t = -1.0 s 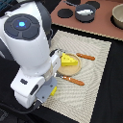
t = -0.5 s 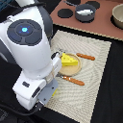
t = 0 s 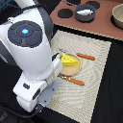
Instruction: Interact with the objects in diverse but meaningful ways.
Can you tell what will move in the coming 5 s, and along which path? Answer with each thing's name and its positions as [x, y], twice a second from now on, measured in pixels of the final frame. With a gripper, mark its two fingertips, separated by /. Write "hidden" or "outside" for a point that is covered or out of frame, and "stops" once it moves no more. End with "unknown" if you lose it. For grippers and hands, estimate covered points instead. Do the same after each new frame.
yellow butter box: hidden hidden hidden [61, 42] [66, 28] [73, 11] [77, 8] [77, 19] [75, 32] [75, 36] [74, 38]
gripper: [44, 94]/[49, 88] [47, 94]/[52, 87] [56, 82]/[60, 74] [66, 54]/[69, 46] [71, 27]/[73, 21] [78, 10]/[78, 4] [83, 8]/[82, 3] [83, 20]/[82, 15] [81, 34]/[79, 30] [78, 40]/[77, 35] [88, 33]/[83, 23]

